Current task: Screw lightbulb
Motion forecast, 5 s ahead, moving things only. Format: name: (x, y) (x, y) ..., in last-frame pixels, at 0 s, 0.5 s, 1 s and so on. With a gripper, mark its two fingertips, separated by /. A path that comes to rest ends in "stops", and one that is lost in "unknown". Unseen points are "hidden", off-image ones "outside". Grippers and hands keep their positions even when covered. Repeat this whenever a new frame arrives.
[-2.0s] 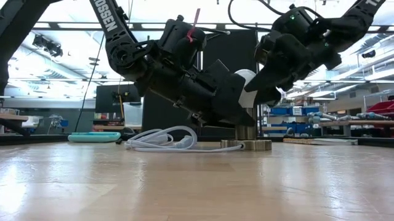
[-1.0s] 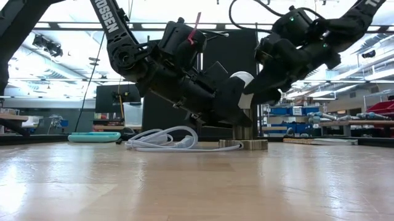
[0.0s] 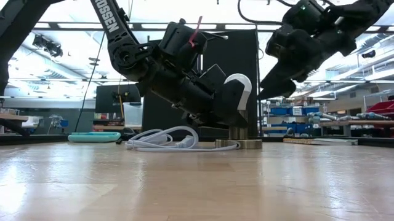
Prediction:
robot's right gripper: (260, 86)/(257, 98) (240, 94)/(238, 107) (277, 60)/(261, 87) (250, 95)/(247, 106) (249, 84)/(244, 101) (263, 90)/(258, 102) (241, 94)/(239, 106) (266, 66)/(254, 88) (253, 93)/(251, 105) (241, 91)/(237, 106) (276, 59)/(259, 85)

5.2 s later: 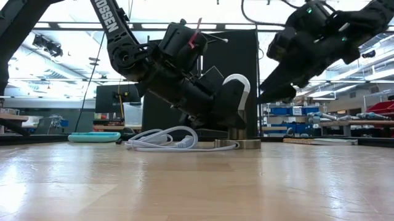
white lightbulb: (236, 91) (239, 90) (237, 91) (239, 90) (245, 88) (249, 86) stops
brass lamp base: (238, 133) (241, 133) (238, 133) (240, 133) (245, 132) (250, 132) stops
robot's left gripper: (234, 132)/(245, 129) (238, 131)/(250, 128) (230, 135)/(242, 132) (234, 134)/(245, 131) (246, 132)/(255, 128) (247, 132)/(257, 128) (247, 132)/(257, 128) (247, 131)/(257, 127) (247, 131)/(257, 127) (245, 132)/(255, 128) (243, 133)/(254, 129)
robot's right gripper: (259, 89)/(255, 102) (243, 90)/(239, 105) (274, 54)/(257, 80) (283, 89)/(275, 103) (287, 75)/(269, 83) (268, 82)/(245, 87) (262, 93)/(236, 96) (251, 105)/(228, 104) (249, 105)/(233, 105) (252, 105)/(242, 108) (238, 101)/(245, 109)

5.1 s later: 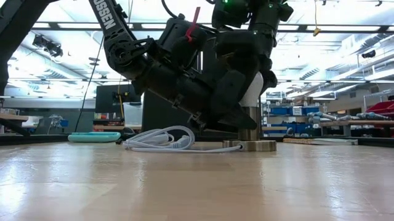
robot's left gripper: (243, 133)/(254, 129) (243, 131)/(253, 127) (238, 135)/(253, 131) (237, 128)/(254, 121) (208, 104)/(219, 93) (186, 76)/(194, 48) (190, 58)/(193, 25) (207, 31)/(211, 3) (211, 8)/outside (208, 8)/outside outside
robot's right gripper: (236, 101)/(246, 110) (233, 93)/(245, 107) (242, 65)/(252, 84) (269, 37)/(277, 57) (273, 37)/(282, 63) (246, 29)/(259, 57) (237, 15)/(249, 44) outside/(242, 27) outside outside/(248, 9) outside

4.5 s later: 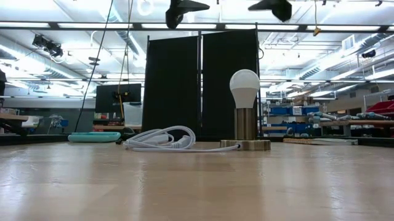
robot's left gripper: (208, 8)/outside outside outside (190, 62)/(197, 47) (183, 77)/(190, 69) (181, 97)/(188, 86) (203, 83)/(210, 67) (199, 101)/(207, 87) (209, 108)/(217, 99) (222, 118)/(231, 110) (228, 112)/(233, 107)
robot's right gripper: outside/(248, 9) outside outside/(240, 3) outside/(245, 15) (238, 6)/(240, 26) outside/(233, 14) outside/(240, 12) outside/(248, 19) (243, 23)/(240, 40) (240, 33)/(238, 48) (243, 29)/(238, 46)

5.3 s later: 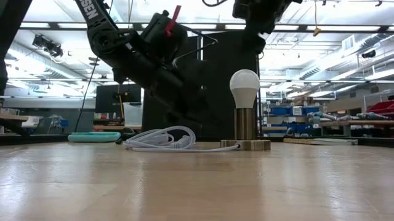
white lightbulb: (245, 88) (245, 88) (245, 88) (252, 88) (257, 87) (255, 88) (250, 89) (245, 91) stops
brass lamp base: (246, 132) (246, 132) (246, 132) (253, 132) (257, 132) (256, 132) (251, 132) (246, 132) stops
robot's left gripper: (223, 124)/(224, 124) (231, 119)/(231, 118) (226, 121)/(235, 115) (243, 128)/(253, 123) (245, 125)/(257, 121) (249, 126)/(263, 121) (244, 124)/(260, 121) (244, 124)/(256, 121) stops
robot's right gripper: (240, 39)/(237, 55) (246, 23)/(240, 44) (250, 31)/(245, 51) (257, 31)/(251, 51) (264, 28)/(259, 47) (271, 44)/(266, 61) (270, 44)/(266, 61) (264, 48)/(258, 63) (258, 73)/(246, 86) (245, 90)/(234, 98) (244, 104)/(233, 109)

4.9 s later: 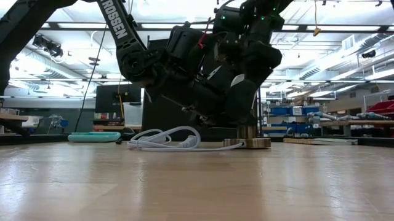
robot's right gripper: (243, 101)/(232, 107) (242, 104)/(232, 108) (245, 104)/(239, 110) (237, 102)/(244, 111) (236, 93)/(242, 106) (251, 63)/(250, 85) (262, 65)/(256, 86) (260, 83)/(254, 101) (283, 52)/(266, 85) (260, 85)/(255, 101) (269, 67)/(255, 91)

